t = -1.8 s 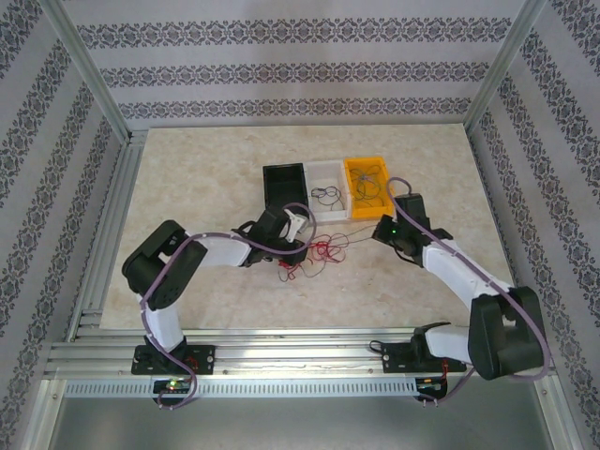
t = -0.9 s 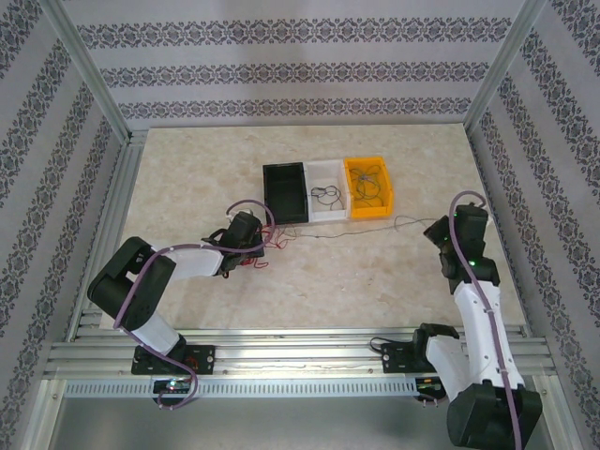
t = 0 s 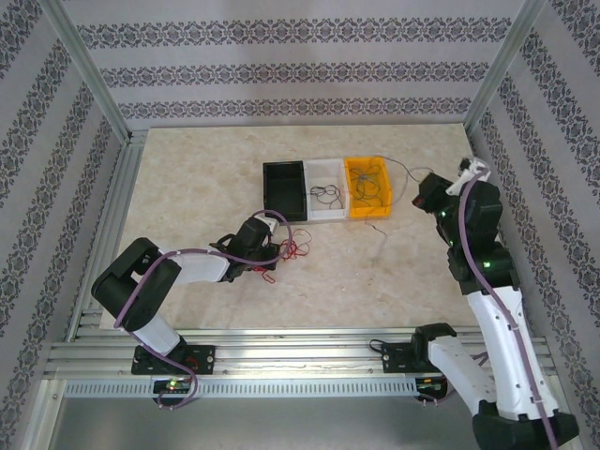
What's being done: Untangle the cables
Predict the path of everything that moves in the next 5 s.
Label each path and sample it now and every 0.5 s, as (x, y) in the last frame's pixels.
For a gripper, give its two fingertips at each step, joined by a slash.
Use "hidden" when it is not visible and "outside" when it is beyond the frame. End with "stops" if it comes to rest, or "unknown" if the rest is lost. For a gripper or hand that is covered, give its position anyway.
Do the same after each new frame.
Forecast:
thin black cable: (396, 186) (358, 159) (331, 148) (325, 165) (324, 178) (324, 183) (324, 188) (322, 186) (321, 182) stops
thin red cable: (282, 258) (282, 258) (282, 258) (282, 258) (282, 258) (282, 258) (282, 258) (282, 258) (283, 261) (292, 272) (292, 268)
thin red cable: (295, 248) (294, 248) (293, 248) (293, 248) (293, 248) (293, 248) (293, 248) (293, 248) (295, 251) (305, 261) (305, 261)
robot's left gripper: (276, 252)/(277, 252) (276, 252)/(277, 252) (272, 253)/(273, 253) (272, 253)/(273, 253) (274, 251)/(275, 251) (274, 251)/(275, 251) (274, 251)/(275, 251) (274, 251)/(275, 251) (273, 254)/(274, 254) (274, 255)/(291, 263) (261, 241)/(282, 248)
robot's right gripper: (428, 176)/(428, 176) (363, 115)/(364, 115) (357, 106)/(357, 106) (340, 164)/(341, 164) (355, 194)/(356, 194) (355, 196)/(355, 196) (331, 172)/(332, 172) (327, 179)/(333, 180) (330, 162)/(346, 164) (304, 229)/(319, 227) (303, 248)/(318, 245)

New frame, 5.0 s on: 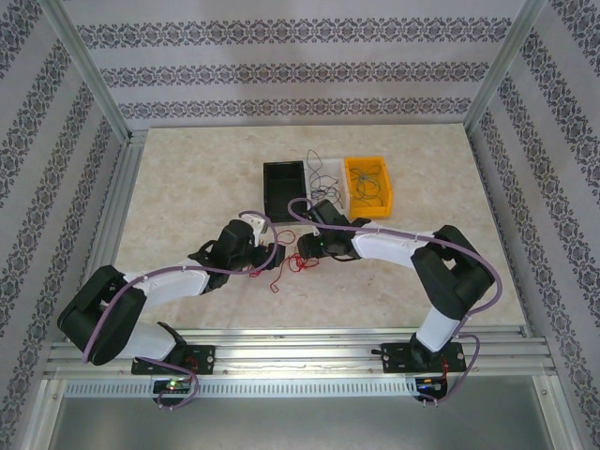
thin red cable: (282, 240) (282, 240) (282, 229) (283, 226) (283, 232) (277, 224) (281, 217) (289, 218) (292, 212) (283, 187) (282, 190)
thin red cable: (256, 270) (256, 269) (267, 259) (273, 257) (272, 263) (263, 268) stops
robot's left gripper: (260, 241)/(282, 248) (256, 247)/(272, 250) (268, 233)/(269, 233) (273, 225)/(274, 226) (276, 226)/(277, 226) (251, 219)/(252, 219) (258, 218)/(259, 218) (282, 221)/(288, 222) (281, 220)/(288, 222) (229, 210)/(244, 207) (233, 236)/(248, 235)
robot's right gripper: (303, 248)/(318, 245) (305, 248)/(319, 246) (299, 253)/(313, 249) (295, 246)/(309, 242) (271, 250)/(279, 246) (295, 253)/(296, 252) (306, 247)/(306, 247) (289, 232)/(290, 232) (289, 231)/(289, 231) (283, 195)/(284, 195) (274, 199)/(285, 198)

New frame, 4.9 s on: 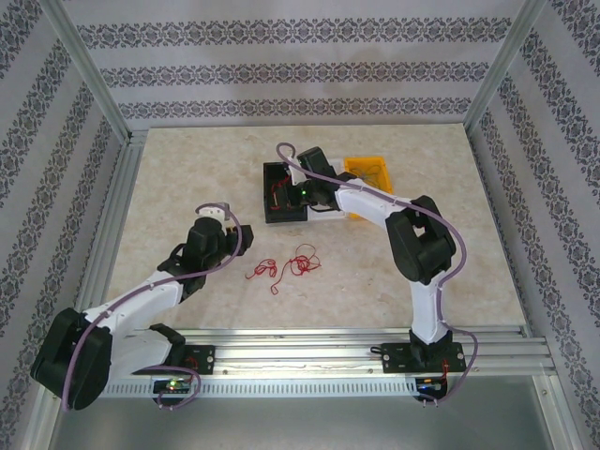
thin red cable: (263, 268) (263, 268) (263, 268) (267, 255) (280, 217) (285, 195) stops
robot's left gripper: (233, 229)/(248, 228) (241, 250)/(257, 251) (255, 262)/(270, 265) (266, 260)/(266, 261) (283, 189)/(285, 189) (273, 201)/(293, 202) (276, 249)/(292, 254) (277, 269)/(290, 275) (278, 273)/(279, 274) stops
robot's right gripper: (277, 199)/(281, 198) (284, 187)/(300, 186) (303, 205)/(319, 204) (313, 207)/(329, 207) (321, 217)/(338, 217) (325, 223)/(342, 223) (317, 236)/(333, 236) (313, 244)/(329, 244) (310, 243)/(326, 242) (307, 256)/(321, 254) (307, 256)/(320, 253)

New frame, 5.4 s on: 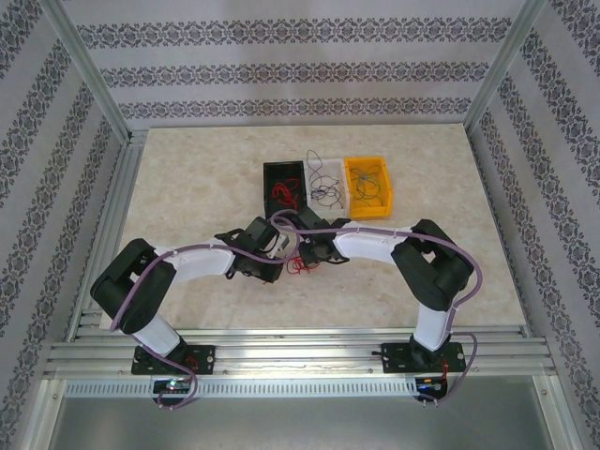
thin red cable: (291, 266) (259, 250) (201, 218) (253, 183) (284, 181) (288, 190) stops
thin red cable: (305, 262) (328, 247) (361, 244) (350, 249) (339, 249) (326, 220) (307, 170) (292, 163) (285, 179) (285, 190) (286, 192)
robot's left gripper: (276, 272)/(277, 272) (244, 260)/(244, 260) (194, 241)/(194, 241) (249, 193)/(250, 193) (263, 178)/(283, 171) (220, 232)/(240, 219) (210, 244)/(228, 229) (209, 248)/(228, 234) (214, 244)/(233, 230) (212, 242)/(232, 228) (182, 228)/(208, 215)
robot's right gripper: (313, 252)/(314, 252) (368, 246)/(369, 246) (374, 245)/(374, 246) (367, 244)/(368, 245) (362, 240)/(363, 240) (337, 225)/(337, 225) (318, 151)/(318, 151) (303, 149)/(304, 149) (294, 167)/(295, 167) (289, 170)/(304, 169) (345, 167)/(365, 169)

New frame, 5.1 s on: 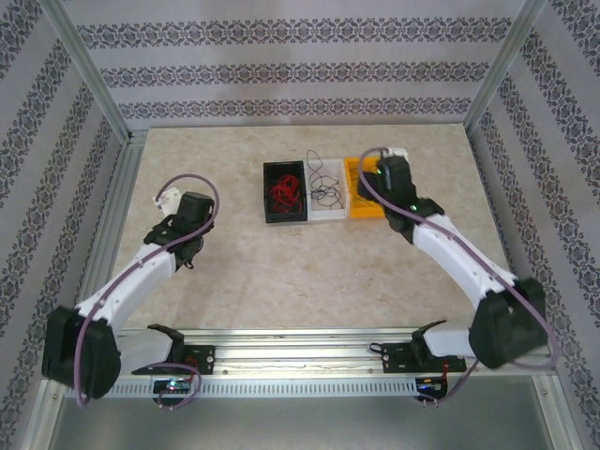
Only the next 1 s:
robot's left gripper: (168, 227)/(196, 213) (148, 243)/(181, 234) (158, 223)/(191, 216)
robot's right gripper: (365, 177)/(390, 179) (390, 199)/(424, 201) (397, 204)/(430, 207)

